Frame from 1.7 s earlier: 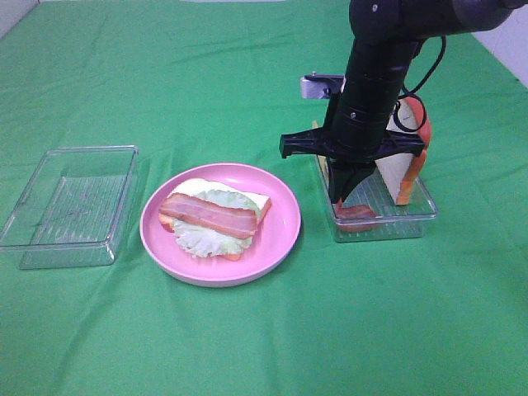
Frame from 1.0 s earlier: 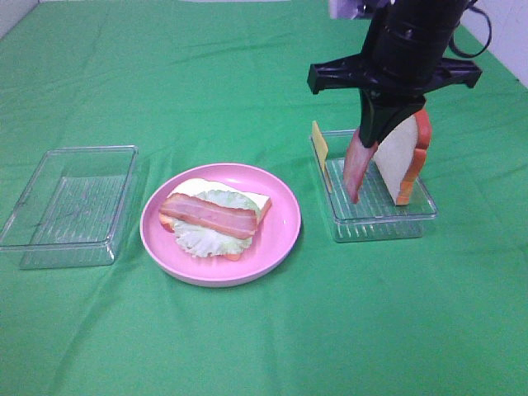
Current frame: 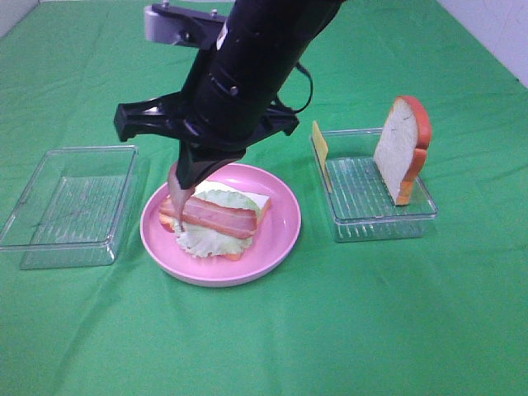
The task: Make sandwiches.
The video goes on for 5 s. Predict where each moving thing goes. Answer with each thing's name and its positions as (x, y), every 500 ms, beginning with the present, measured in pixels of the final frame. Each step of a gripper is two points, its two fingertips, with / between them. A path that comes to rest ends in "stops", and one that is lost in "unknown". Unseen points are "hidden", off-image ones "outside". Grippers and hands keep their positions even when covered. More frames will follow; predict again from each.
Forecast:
bacon strip: (179, 192) (183, 205) (186, 219) (196, 207) (208, 203) (217, 205) stops
black robot gripper: (184, 189)/(191, 185) (200, 196)/(206, 192) (215, 204)/(222, 199) (225, 192)/(231, 187) (234, 189)/(242, 181) (224, 194)/(261, 172) (249, 152)/(307, 123) (275, 119)/(346, 93) (286, 119)/(355, 101) (283, 128)/(349, 116) (282, 150)/(343, 138)

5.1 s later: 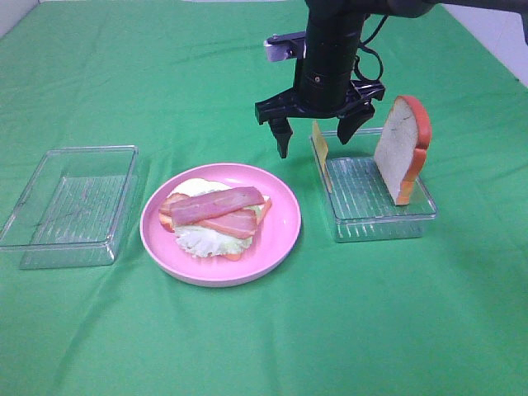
yellow cheese slice: (322, 155) (322, 155) (322, 155) (324, 156) (327, 153) (323, 95) (253, 124) (167, 176) (165, 205) (186, 209) (204, 211)
black robot gripper: (283, 158)/(343, 144) (291, 153)/(349, 144) (294, 161)/(345, 153) (317, 156)/(333, 150) (325, 151)/(334, 147) (323, 94)/(332, 86) (253, 123)/(263, 114) (167, 175)/(177, 167) (166, 202)/(174, 193) (194, 203)/(202, 196) (224, 203)/(232, 196)

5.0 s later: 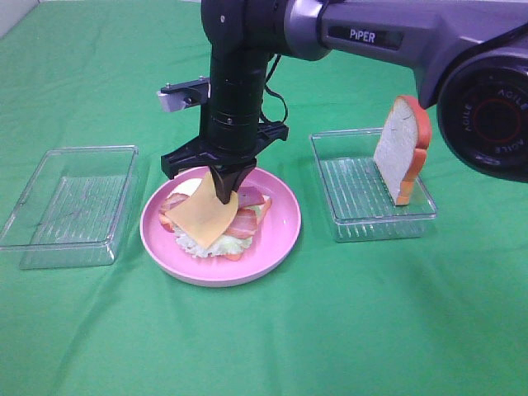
yellow cheese slice: (204, 211) (216, 208) (219, 212) stops
white bread slice: (402, 149) (402, 149) (402, 149) (402, 149) (402, 149) (402, 149) (402, 149) (399, 149) (378, 92) (267, 83) (204, 153)
black robot gripper: (224, 203)/(232, 196) (222, 200)/(248, 181) (205, 148)/(271, 118) (283, 67)/(353, 42) (386, 50)/(460, 40) (377, 96)/(447, 87) (367, 143)/(434, 134) (390, 141)/(422, 129) (372, 83)/(411, 66) (264, 72)/(306, 56) (200, 142)/(240, 121)

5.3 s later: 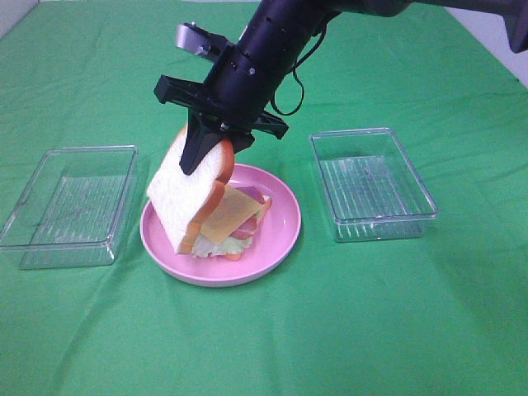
white bread slice: (191, 188) (186, 170) (190, 181) (196, 192) (204, 195) (212, 198) stops
black robot gripper: (186, 174)/(225, 155) (181, 159)/(218, 142) (186, 170)/(221, 155) (196, 169)/(232, 154) (215, 140)/(257, 124) (233, 111)/(283, 95) (232, 49)/(287, 49) (222, 0)/(280, 18) outside outside outside

